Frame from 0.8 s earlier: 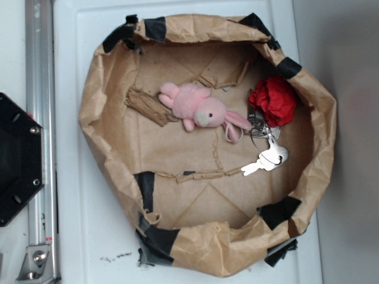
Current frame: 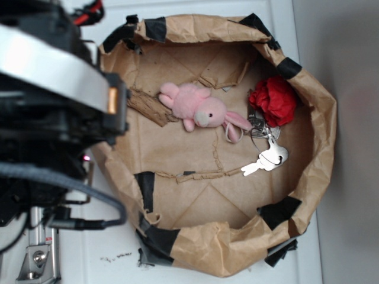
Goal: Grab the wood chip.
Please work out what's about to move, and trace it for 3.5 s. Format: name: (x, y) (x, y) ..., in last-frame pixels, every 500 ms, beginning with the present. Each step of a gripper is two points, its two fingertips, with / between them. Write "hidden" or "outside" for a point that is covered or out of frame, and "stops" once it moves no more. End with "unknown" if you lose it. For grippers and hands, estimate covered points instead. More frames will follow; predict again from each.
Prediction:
black robot gripper: (80, 145)/(83, 68) (149, 133)/(153, 67) (172, 129)/(179, 74) (155, 128)/(165, 78) (145, 127)/(158, 83) (151, 117)/(161, 91) (150, 114)/(159, 95) (139, 108)/(147, 90)

